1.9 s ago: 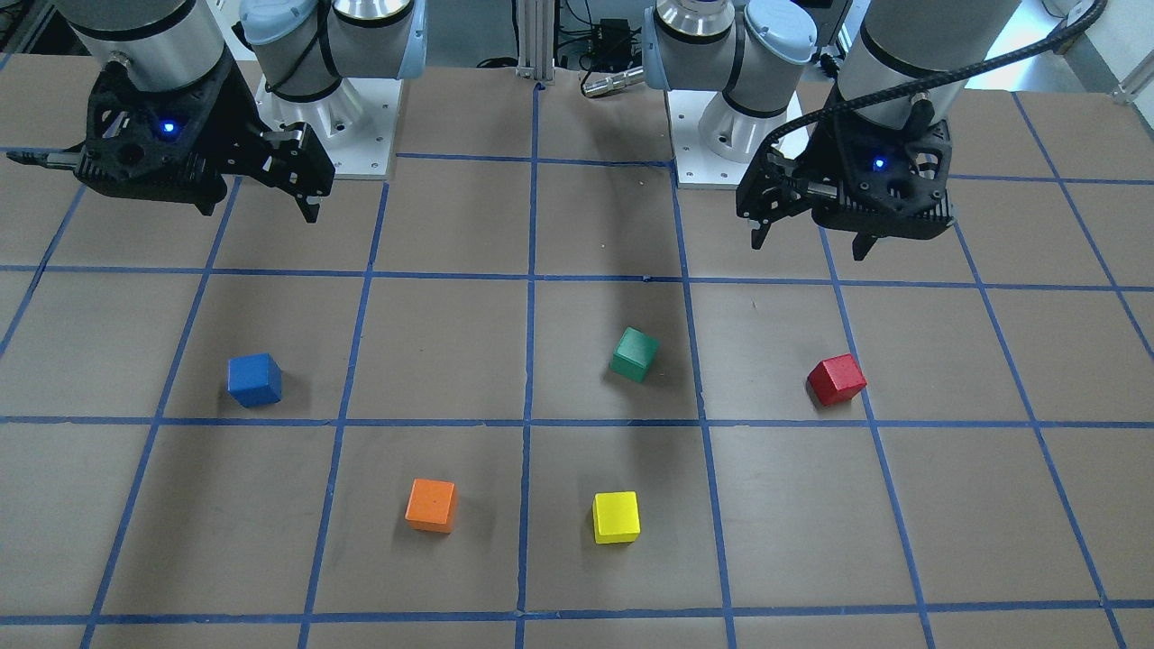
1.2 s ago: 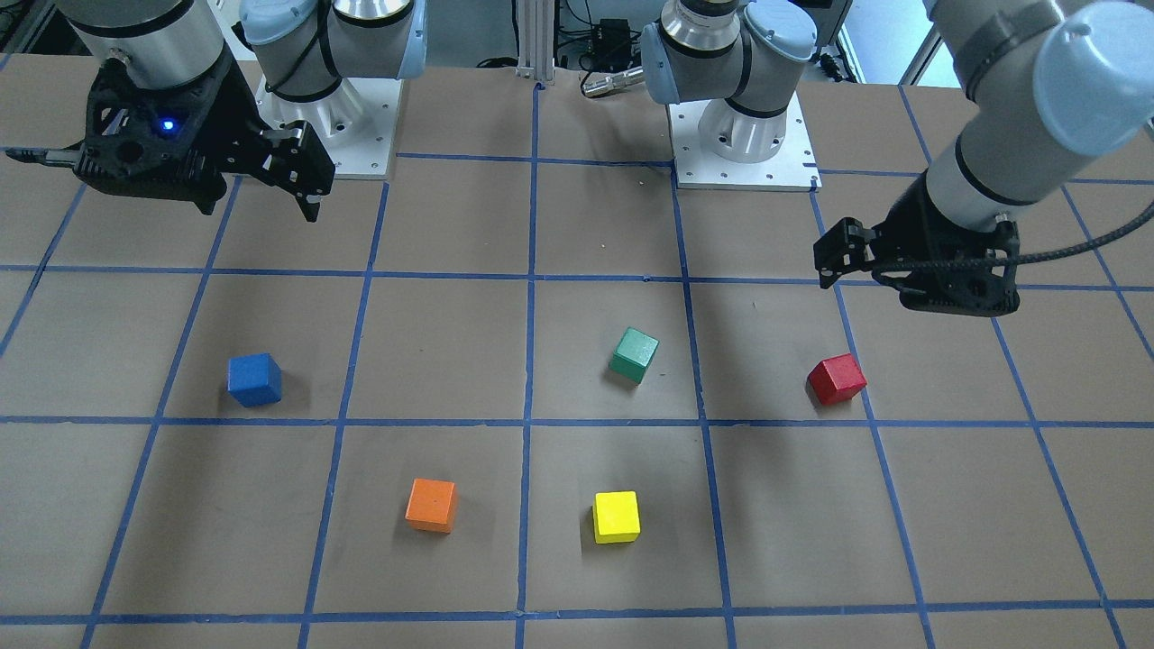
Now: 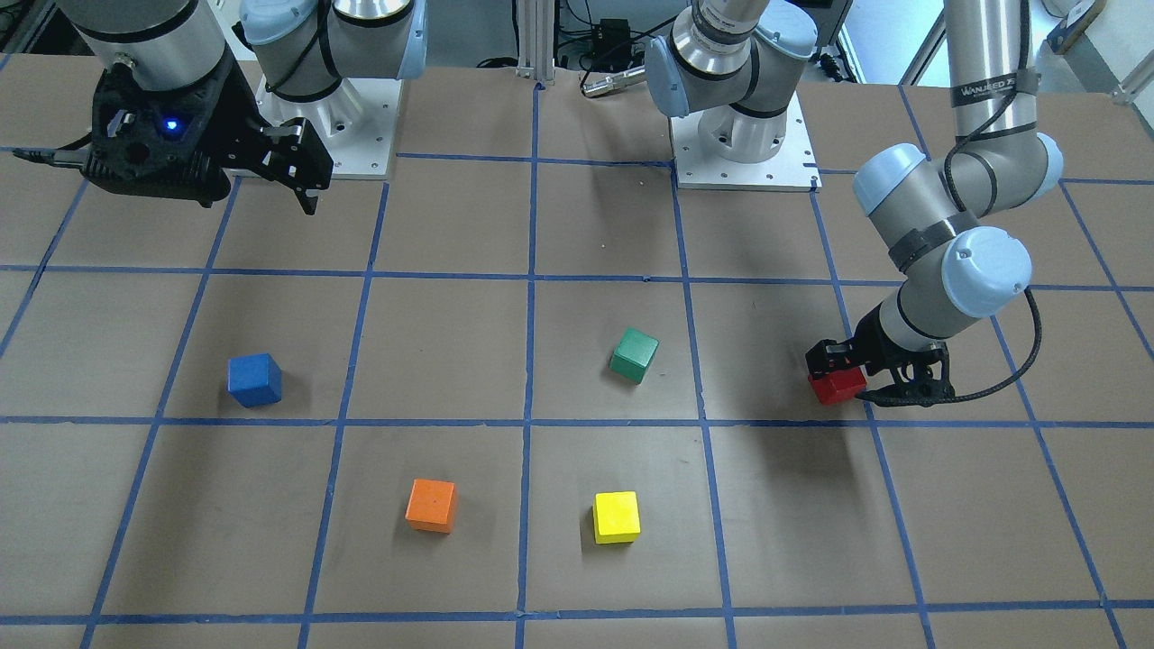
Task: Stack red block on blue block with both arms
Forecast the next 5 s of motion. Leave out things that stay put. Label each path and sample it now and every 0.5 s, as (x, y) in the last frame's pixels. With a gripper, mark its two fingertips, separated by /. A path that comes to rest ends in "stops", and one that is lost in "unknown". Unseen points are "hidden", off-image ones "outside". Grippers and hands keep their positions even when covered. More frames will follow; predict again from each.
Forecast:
red block: (837, 379) (833, 385) (717, 378) (589, 370) (563, 380) (539, 392) (521, 400) stops
robot's left gripper: (868, 369)/(814, 373) (852, 378)/(818, 380) (757, 377)/(717, 377) (612, 361)/(572, 359) (548, 383)/(510, 382) (553, 396)/(503, 394) (619, 382)/(545, 379) (804, 298)/(713, 285) (830, 257)/(741, 244) (827, 270)/(740, 260) (840, 263)/(751, 255)
robot's right gripper: (310, 209)/(216, 203) (313, 203)/(220, 197) (314, 203)/(221, 197) (314, 203)/(220, 196) (315, 204)/(223, 198) (316, 205)/(224, 199) (316, 211)/(224, 204) (324, 243)/(236, 236) (332, 308)/(243, 303) (364, 355)/(277, 355) (415, 364)/(330, 370)

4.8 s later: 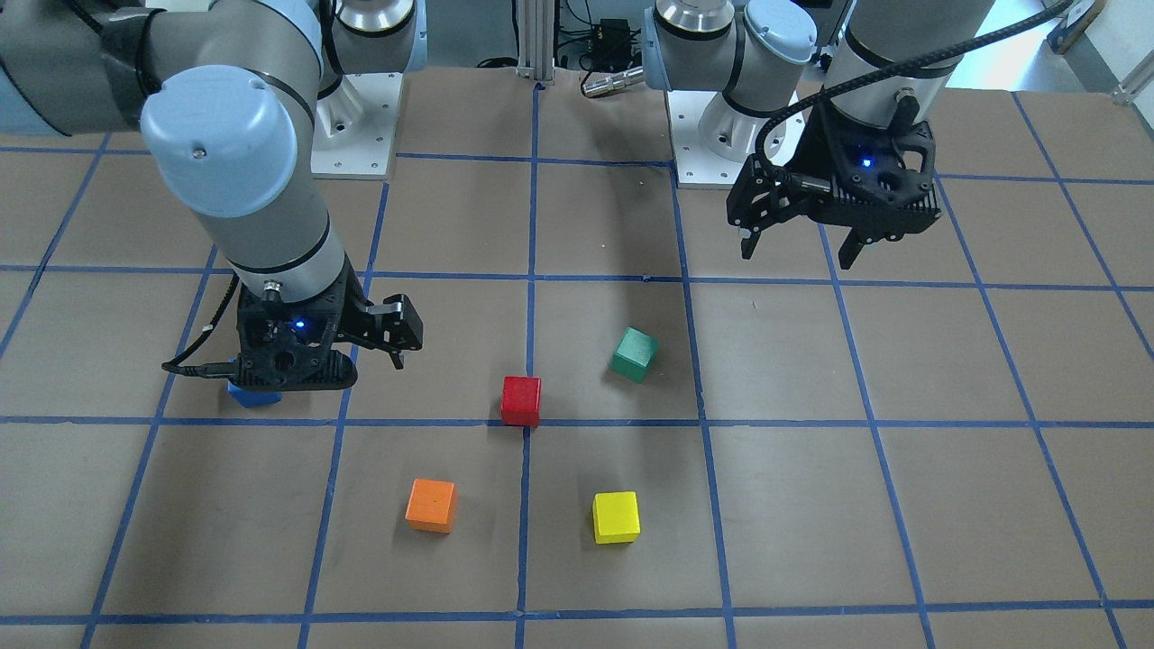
red block: (521, 400) (521, 400) (521, 400) (521, 400) (521, 400) (521, 400) (521, 400) (521, 400) (480, 401) (413, 393) (326, 373)
robot's right gripper: (396, 361)/(310, 364) (468, 384)/(386, 391) (507, 401)/(432, 410) (515, 411)/(444, 418) (545, 414)/(476, 415) (547, 402)/(483, 396) (545, 400)/(487, 393) (542, 402)/(505, 398) (527, 400)/(489, 396) (422, 383)/(380, 377) (342, 364)/(297, 364)

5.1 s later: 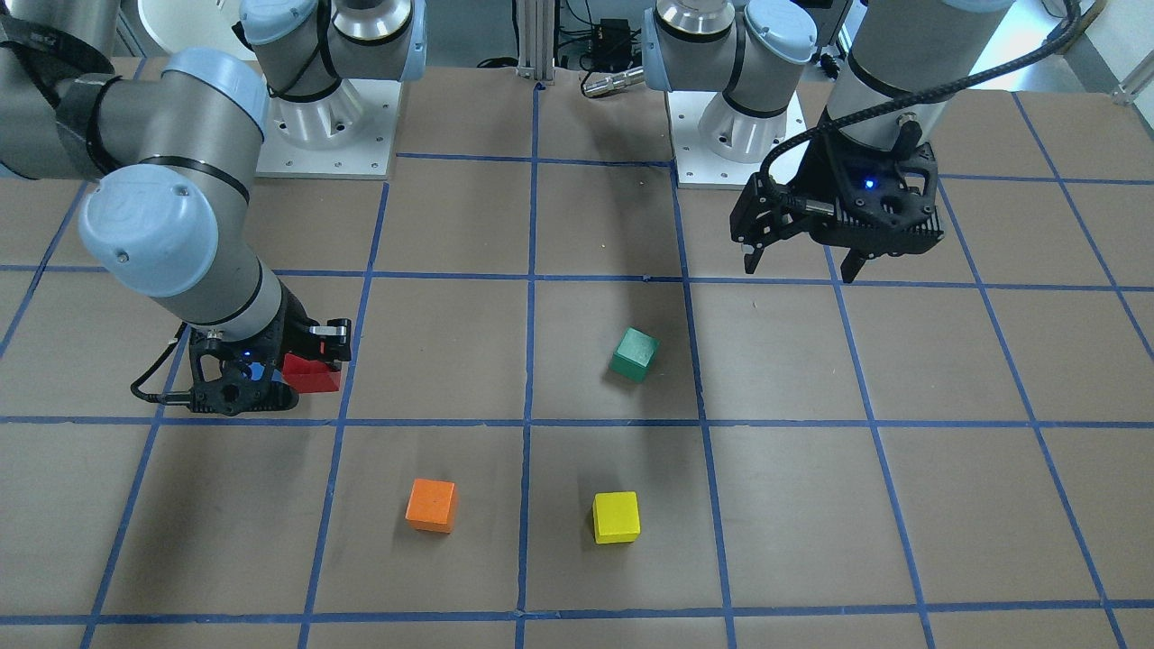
red block: (312, 370) (266, 366) (236, 364) stops
robot's right gripper: (335, 363)/(290, 365) (281, 362)/(237, 368) (252, 359)/(210, 365) (256, 360)/(214, 367) (257, 360)/(216, 366) (260, 357)/(218, 364) (266, 355)/(202, 365) (243, 330)/(164, 341) (251, 268)/(161, 275) (302, 252)/(211, 257) (346, 246)/(257, 248)

